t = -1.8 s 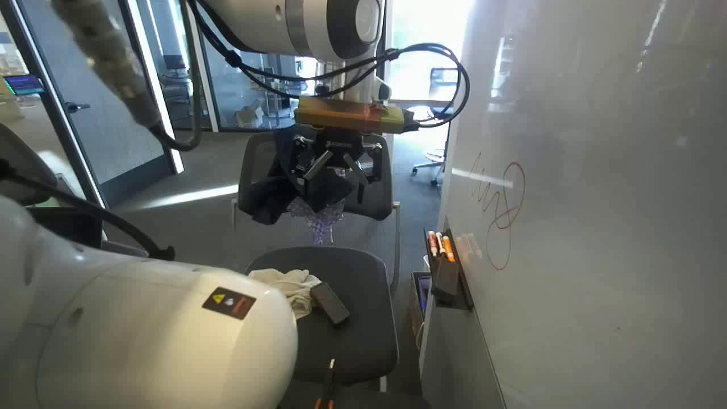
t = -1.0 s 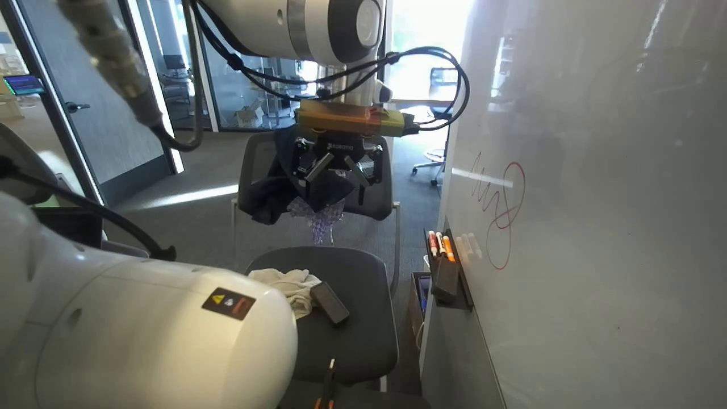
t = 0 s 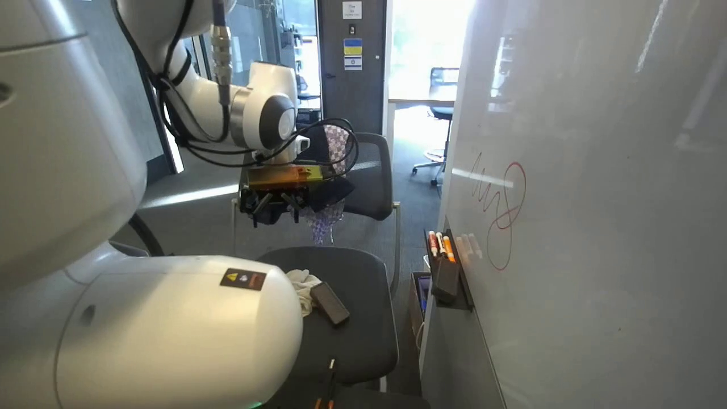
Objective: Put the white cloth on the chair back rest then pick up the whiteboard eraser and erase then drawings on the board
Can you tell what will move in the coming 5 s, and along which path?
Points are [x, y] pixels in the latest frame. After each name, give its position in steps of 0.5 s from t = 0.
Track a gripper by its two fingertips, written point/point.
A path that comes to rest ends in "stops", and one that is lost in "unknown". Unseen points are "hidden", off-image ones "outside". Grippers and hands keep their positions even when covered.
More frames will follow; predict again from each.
white cloth: [284, 292] [284, 292] [284, 292] [284, 293] [290, 293] [301, 288] [316, 220] [331, 148] [301, 93] [281, 87] [295, 106]
gripper: [296, 221]/[258, 225] [303, 244]/[272, 256] [306, 270]/[278, 282] [302, 289]/[278, 298] [297, 287]/[290, 290] [308, 274]/[303, 275] [322, 214]/[317, 215] [334, 124]/[328, 126] [307, 42]/[302, 45] [268, 53]/[264, 56] [295, 81]/[291, 84]

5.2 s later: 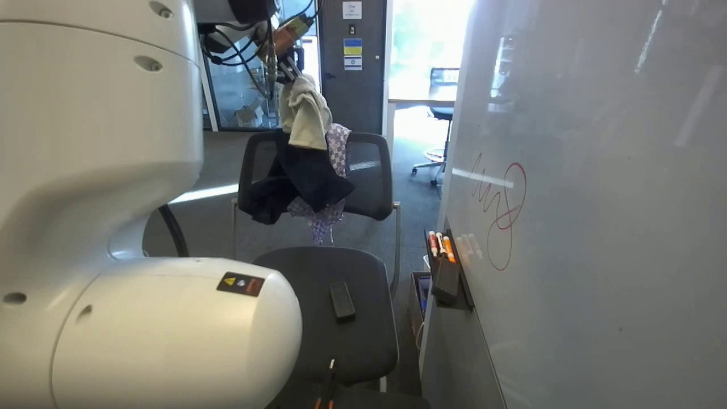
white cloth: [304, 112] [315, 121] [319, 128] stops
gripper: [304, 84]/[301, 87] [321, 95]/[316, 99] [328, 94]/[310, 106] [331, 75]/[305, 89] [325, 119]/[295, 127] [328, 189]/[296, 196] [325, 213]/[291, 219] [327, 238]/[293, 244] [334, 274]/[302, 279] [346, 293]/[316, 302] [350, 298]/[323, 307]

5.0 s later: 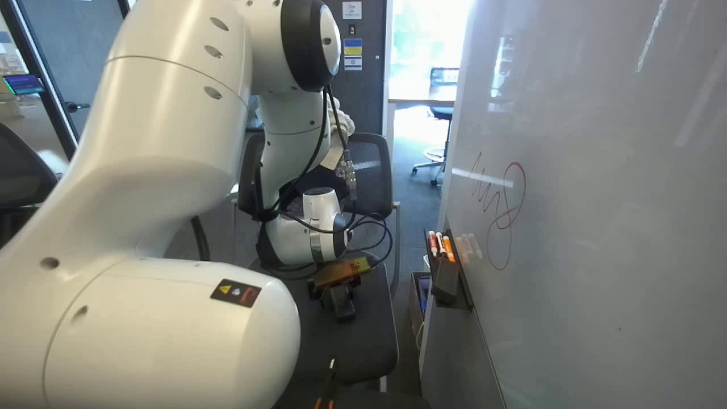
black whiteboard eraser: [342, 301] [343, 301] [360, 292] [395, 263] [410, 228] [431, 221] [456, 226] [480, 232] [485, 228] [490, 225] [500, 226]
gripper: [350, 298]/[323, 307] [348, 301]/[331, 307] [368, 293]/[350, 298] [408, 263]/[388, 266] [423, 226]/[405, 232] [444, 215]/[430, 225] [473, 207]/[461, 221] [490, 223]/[475, 235] [492, 219]/[478, 231] [500, 217]/[488, 227] [513, 221]/[501, 226]

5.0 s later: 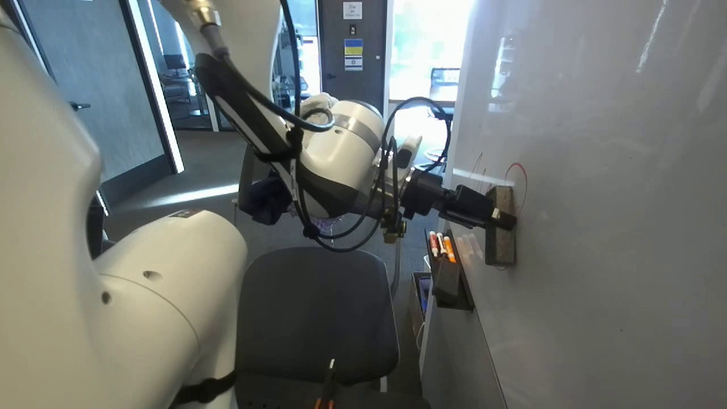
black whiteboard eraser: [500, 226] [494, 197] [486, 194] [478, 199] [475, 193] [479, 180] [476, 183] [472, 191] [475, 171] [476, 158] [470, 170]
gripper: [513, 221]/[501, 226] [515, 201]/[501, 206] [468, 162]/[455, 171] [487, 196]/[474, 204] [483, 190]/[476, 195] [489, 170]/[485, 176] [484, 182]/[480, 187] [478, 190]/[473, 194] [482, 171]/[479, 176] [485, 146]/[483, 151] [476, 169]/[473, 174]

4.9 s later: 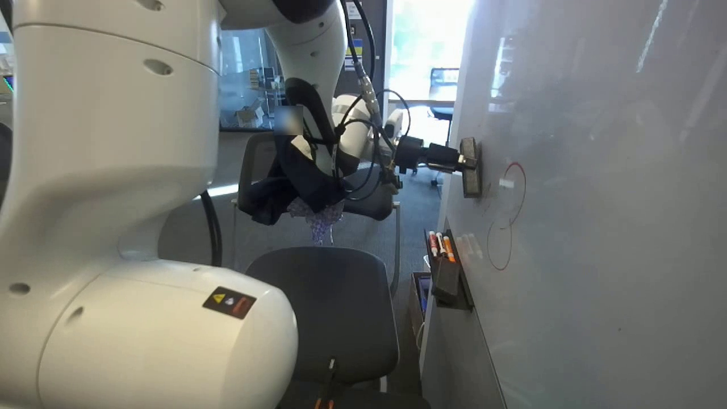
black whiteboard eraser: [470, 168] [469, 180] [472, 165] [471, 148] [465, 169] [464, 194] [470, 205] [479, 212] [475, 244] [477, 235] [476, 200]
gripper: [477, 163]/[474, 168] [474, 182]/[471, 187] [479, 164]/[476, 169] [480, 138]/[477, 144] [472, 166]/[465, 173] [471, 196]/[465, 203] [480, 195]/[474, 200] [489, 207]/[484, 211] [483, 247]/[478, 252] [486, 241]/[484, 242] [486, 200]/[482, 201]

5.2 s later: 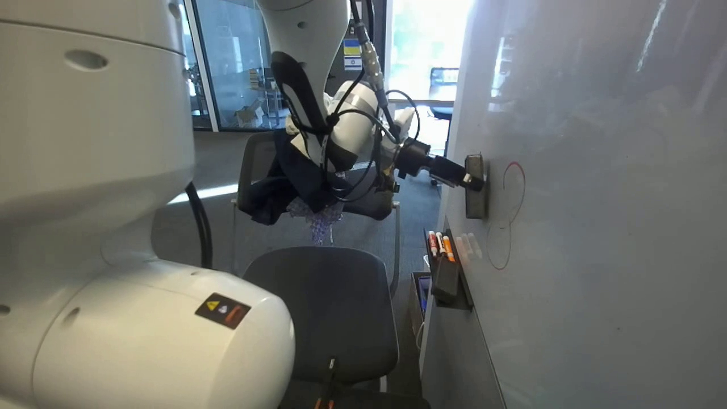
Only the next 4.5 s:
black whiteboard eraser: [476, 186] [472, 194] [470, 209] [476, 214] [478, 214] [459, 202] [408, 197] [351, 216] [304, 253] [301, 297]
gripper: [483, 186]/[479, 188] [481, 192]/[474, 197] [479, 208]/[472, 212] [484, 221]/[476, 222] [491, 212]/[484, 212] [477, 200]/[463, 201] [420, 190]/[402, 194] [361, 209]/[343, 212] [312, 247]/[294, 250] [310, 297]/[291, 301]

